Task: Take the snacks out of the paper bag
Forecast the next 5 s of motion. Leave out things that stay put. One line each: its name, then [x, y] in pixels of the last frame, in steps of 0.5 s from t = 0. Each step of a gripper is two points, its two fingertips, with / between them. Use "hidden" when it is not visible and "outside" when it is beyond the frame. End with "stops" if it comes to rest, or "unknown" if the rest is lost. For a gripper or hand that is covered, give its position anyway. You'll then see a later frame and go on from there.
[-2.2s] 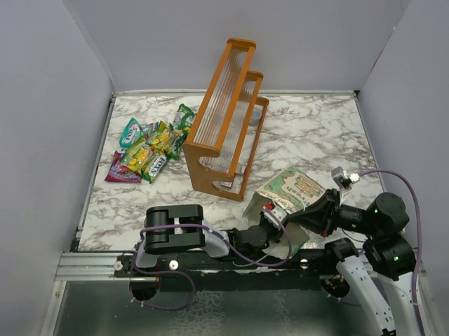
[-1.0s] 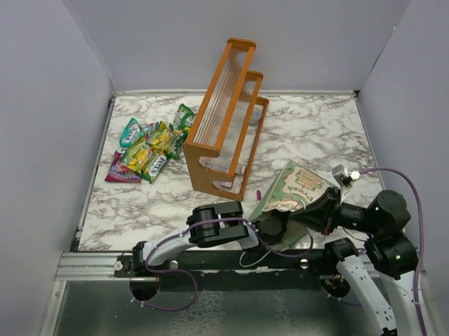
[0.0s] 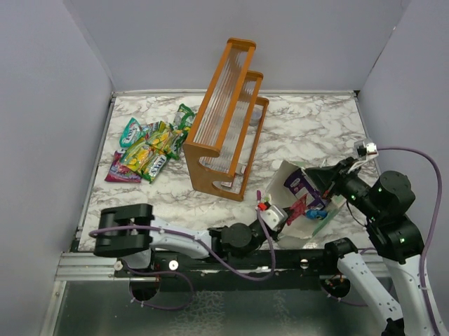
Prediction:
green printed paper bag: [304, 200] [308, 192] [307, 192] [308, 192] [308, 191] [308, 191] [309, 191] [310, 184] [311, 163] [309, 169] [286, 199]
red snack packet: [297, 209] [251, 162] [189, 86] [169, 111] [152, 133] [154, 133] [151, 135] stops
purple snack packet: [306, 190] [306, 187] [306, 186] [306, 186] [306, 186] [306, 186] [307, 186] [308, 182] [315, 166] [337, 150] hidden
robot's left gripper: [293, 209]/[294, 211] [267, 179]/[268, 180] [179, 87]/[181, 87] [139, 112]/[140, 112] [147, 127]/[147, 126] [144, 128]/[152, 125] [133, 120]/[145, 115] [134, 117]/[146, 113] [134, 115]/[146, 110] [135, 114]/[147, 110] [141, 109]/[154, 106]
robot's right gripper: [307, 168]/[307, 168] [311, 176]/[312, 176] [311, 179]/[312, 179] [310, 180]/[311, 180] [309, 180]/[310, 180] [309, 180]/[309, 180] [310, 180]/[310, 179] [340, 139]/[341, 139] [365, 106]/[366, 105] [285, 163]/[285, 162] [295, 187]/[295, 186]

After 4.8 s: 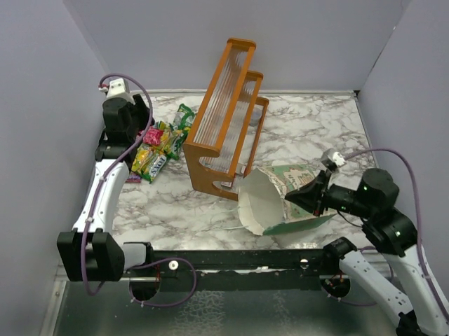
green printed paper bag: [286, 200] [284, 199] [282, 208] [285, 212] [291, 207] [293, 200] [291, 203] [292, 221] stops
blue snack packet: hidden [296, 219] hidden hidden hidden [306, 216] hidden hidden hidden [305, 229] [305, 229]
robot's left gripper: [137, 113]/[150, 110] [169, 111]/[181, 113] [200, 157]/[207, 163] [205, 165]/[212, 172] [203, 163]/[210, 171] [209, 168]/[215, 174] [251, 219]/[258, 231] [248, 211]/[257, 223] [250, 219]/[256, 234] [275, 249]/[277, 256] [295, 233]/[297, 237]
robot's right gripper: [286, 194]/[286, 194] [299, 202]/[299, 202] [284, 221]/[284, 221] [284, 205]/[285, 205] [273, 209]/[273, 209] [287, 190]/[288, 190] [280, 211]/[280, 210] [303, 227]/[303, 227] [298, 213]/[299, 213] [301, 201]/[302, 200] [301, 203]/[301, 202]

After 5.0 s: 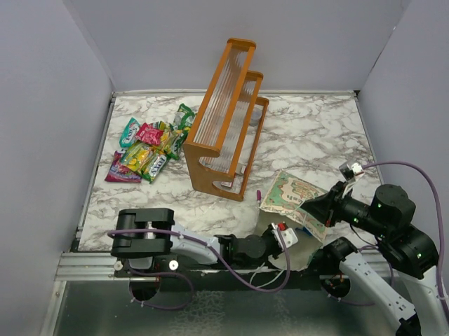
green printed paper bag: [292, 218] [294, 213] [296, 210] [295, 206] [296, 201] [296, 200] [294, 200] [294, 199] [296, 197] [298, 196] [303, 191]
blue snack packet: [305, 229] [308, 224] [309, 221] [308, 218] [309, 214] [310, 213] [309, 212] [310, 210] [311, 205] [313, 201] [301, 212]
robot's left gripper: [295, 233]/[297, 237] [293, 229]/[295, 233] [300, 225]/[304, 235] [296, 216]/[301, 224] [293, 214]/[297, 224] [305, 216]/[308, 222] [312, 212]/[315, 218] [310, 205]/[316, 222] [311, 204]/[313, 207] [306, 201]/[306, 202] [289, 216]/[290, 217]
robot's right gripper: [301, 203]/[301, 203] [301, 197]/[302, 197] [299, 197]/[299, 196] [300, 190]/[301, 190] [305, 188]/[305, 188] [302, 187]/[303, 186] [299, 189]/[299, 188] [298, 190]/[299, 190] [300, 190]/[300, 190] [308, 187]/[309, 187] [314, 184]/[315, 184]

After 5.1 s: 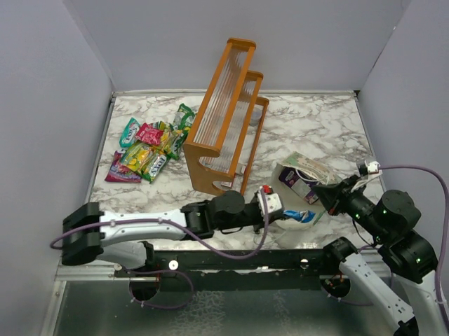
green printed paper bag: [304, 190] [302, 190] [300, 190] [300, 190] [300, 190] [300, 190] [301, 189] [302, 190] [303, 194] [303, 162] [315, 133]
blue snack packet: [298, 216] [274, 175] [249, 124] hidden hidden hidden [176, 125] [176, 125] hidden hidden [175, 124]
purple snack packet: [301, 185] [302, 185] [301, 185] [301, 185] [301, 185] [301, 185] [301, 184] [301, 185] [300, 191] [289, 196] hidden
robot's left gripper: [284, 214]/[285, 215] [257, 179]/[257, 180] [189, 94]/[190, 94] [148, 108]/[149, 108] [161, 123]/[161, 123] [148, 125]/[168, 119] [143, 112]/[167, 106] [169, 98]/[193, 99] [210, 126]/[227, 136] [193, 119]/[215, 131] [166, 126]/[193, 136]
robot's right gripper: [314, 185]/[314, 185] [314, 187]/[315, 187] [318, 189]/[319, 189] [319, 189]/[319, 188] [319, 189]/[319, 188] [319, 188]/[319, 188] [316, 187]/[316, 187] [316, 187]/[316, 187] [326, 163]/[327, 162] [331, 107]/[332, 107] [352, 83]/[353, 83]

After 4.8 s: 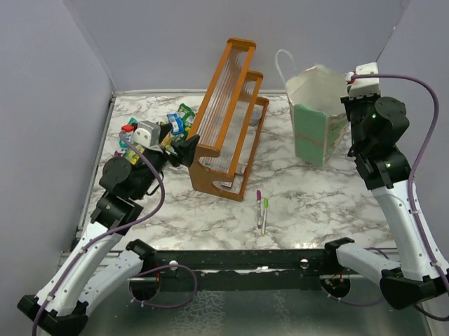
green printed paper bag: [317, 116] [311, 167] [301, 179] [328, 156] [366, 157] [321, 174] [307, 191] [313, 200] [315, 198] [306, 199] [300, 207]
robot's left gripper: [173, 124]/[199, 135] [161, 124]/[188, 134] [161, 125]/[188, 133] [162, 126]/[189, 134] [162, 127]/[190, 136] [161, 126]/[189, 134] [170, 127]/[195, 138] [197, 147]/[211, 167] [229, 171]/[236, 191] [250, 186]/[259, 208] [278, 215]/[284, 225]
robot's right gripper: [360, 89]/[361, 89] [288, 122]/[288, 121] [289, 130]/[289, 130] [368, 128]/[369, 128] [385, 96]/[386, 96] [282, 162]/[282, 161] [301, 170]/[301, 169] [311, 204]/[311, 203] [321, 187]/[321, 186] [290, 196]/[291, 195] [306, 186]/[307, 185]

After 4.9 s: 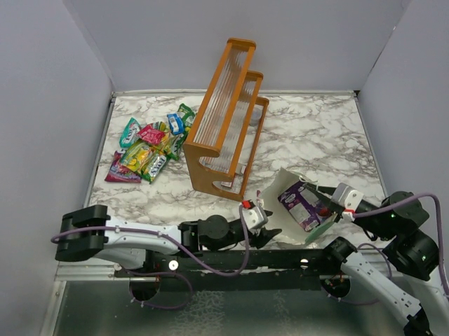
green printed paper bag: [299, 207] [303, 205] [307, 204] [309, 201] [308, 196] [309, 192] [308, 194] [305, 195] stops
purple snack packet: [303, 206] [306, 202] [309, 198] [312, 197] [314, 201] hidden hidden [314, 201] hidden hidden hidden
robot's left gripper: [274, 215]/[282, 230] [291, 208]/[296, 214] [295, 211]/[300, 215] [294, 212]/[298, 215] [289, 184]/[293, 187] [286, 188]/[297, 194] [267, 182]/[286, 186] [263, 185]/[272, 187] [301, 202]/[304, 202] [297, 205]/[299, 205] [298, 211]/[302, 212]
robot's right gripper: [306, 185]/[306, 184] [301, 192]/[301, 191] [295, 185]/[295, 184] [302, 177]/[302, 176] [299, 188]/[299, 187] [287, 182]/[287, 181] [288, 179]/[289, 178] [292, 179]/[292, 178] [293, 178]/[294, 178] stops

